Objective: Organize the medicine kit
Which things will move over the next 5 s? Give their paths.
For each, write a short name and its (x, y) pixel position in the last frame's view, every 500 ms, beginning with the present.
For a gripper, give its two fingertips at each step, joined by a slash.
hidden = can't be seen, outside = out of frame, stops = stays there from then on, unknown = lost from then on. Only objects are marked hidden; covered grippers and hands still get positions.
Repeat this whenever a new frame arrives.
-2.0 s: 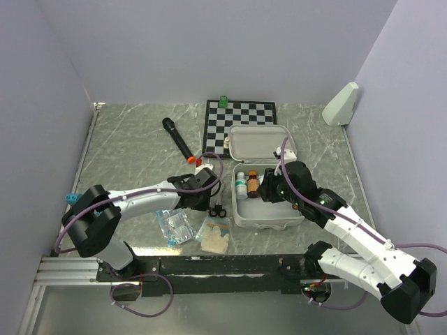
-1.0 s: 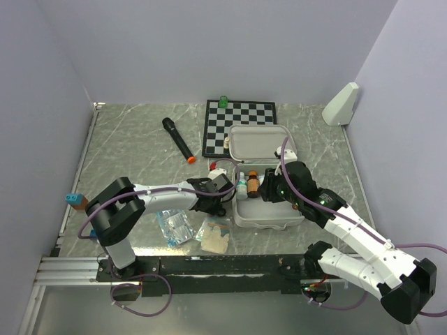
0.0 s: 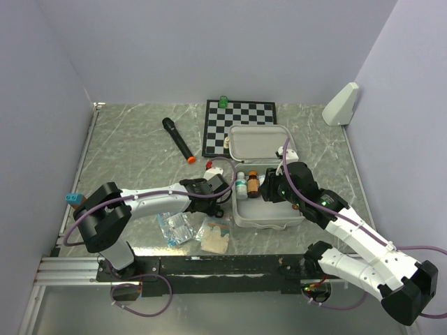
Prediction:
black-handled scissors: (218, 206) (219, 206) (221, 205) (221, 205) (221, 205) (220, 205) (220, 204) (211, 204) (201, 205) (203, 202) (205, 205)
robot's left gripper: (204, 206)/(209, 207) (207, 208)/(211, 210) (211, 209)/(211, 209) (211, 208)/(211, 208) (207, 204)/(208, 205) (217, 195)/(228, 197) (221, 193)/(224, 194) (213, 193)/(215, 193) (204, 194)/(206, 194) (206, 189)/(208, 189) (206, 187)/(206, 187)

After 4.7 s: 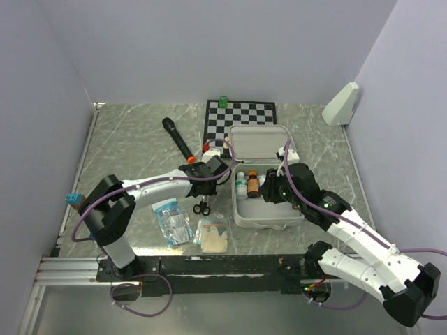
black-handled scissors: (204, 202) (206, 207) (206, 207) (206, 207) (206, 207) (206, 207) (203, 206) (200, 206) (201, 201) (212, 191) (233, 183)
robot's left gripper: (206, 188)/(207, 189) (207, 184)/(207, 184) (199, 191)/(218, 195) (202, 196)/(213, 200) (201, 195)/(210, 198) (205, 196)/(210, 197) (207, 196)/(208, 197) (203, 197)/(204, 197) (204, 192)/(205, 192) (210, 178)/(212, 178) (243, 167)/(244, 167)
robot's right gripper: (260, 189)/(267, 188) (260, 189)/(267, 188) (260, 189)/(267, 188) (261, 191)/(268, 190) (261, 191)/(268, 190) (261, 191)/(268, 190) (261, 191)/(268, 190) (261, 191)/(268, 190) (261, 191)/(268, 190) (261, 191)/(268, 190) (270, 186)/(277, 185)

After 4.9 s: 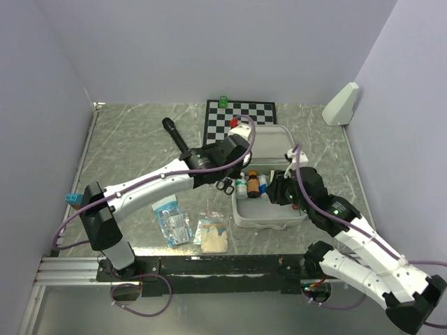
black-handled scissors: (229, 180) (249, 193) (252, 199) (255, 204) (258, 208) stops
small white sachet: (179, 228) (179, 228) (179, 228) (179, 228) (179, 228) (180, 229) (185, 227) stops
robot's left gripper: (236, 167)/(237, 167) (262, 187)/(263, 188) (270, 190)/(273, 196) (230, 166)/(251, 180) (173, 208)/(194, 204) (162, 221)/(181, 211) (170, 222)/(175, 219) (176, 215)/(176, 215) (165, 217)/(176, 209) (163, 212)/(175, 203) (169, 205)/(169, 205)
robot's right gripper: (266, 189)/(273, 188) (286, 185)/(294, 184) (291, 189)/(300, 189) (288, 188)/(296, 188) (271, 195)/(279, 194) (266, 195)/(273, 195) stops

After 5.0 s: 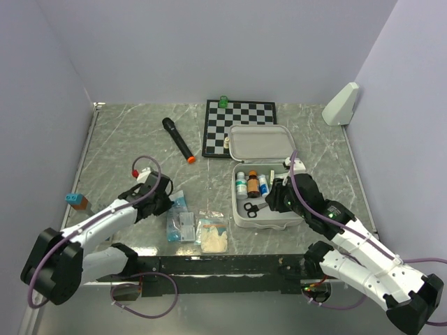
blue and clear plastic pouch: (179, 216) (177, 174) (217, 179) (255, 186) (261, 201) (261, 206) stops
small white sachet: (187, 226) (200, 219) stops
robot's left gripper: (169, 205)/(169, 205) (167, 162)/(167, 162) (243, 168)/(244, 168) (265, 173)/(265, 174) (277, 192)/(277, 193) (269, 203)/(270, 206) (259, 193)/(266, 215) (217, 155)/(239, 167) (185, 208)/(207, 214) (191, 215)/(209, 221) (198, 217)/(198, 217)
robot's right gripper: (266, 198)/(273, 197) (267, 197)/(274, 196) (281, 187)/(288, 186) (288, 191)/(296, 190) (291, 191)/(299, 191) (293, 194)/(301, 194) (292, 189)/(300, 189) (291, 189)/(299, 189) (283, 191)/(291, 191) stops

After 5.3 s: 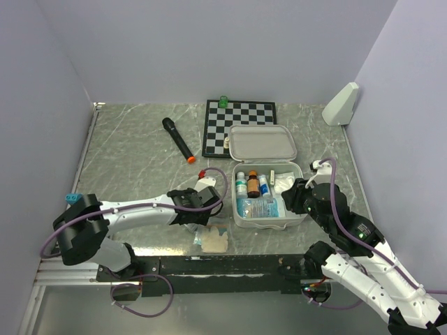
small white sachet: (199, 219) hidden hidden hidden (207, 205) (203, 206) (204, 208) (206, 209) (207, 210) hidden hidden
robot's left gripper: (191, 212)/(202, 216) (194, 218)/(208, 225) (199, 221)/(201, 222) (198, 212)/(198, 212) (209, 185)/(209, 185) (233, 174)/(234, 174) (188, 199)/(207, 204) (199, 205)/(213, 210) (203, 204)/(203, 204) (222, 180)/(222, 180) (257, 197)/(257, 197)

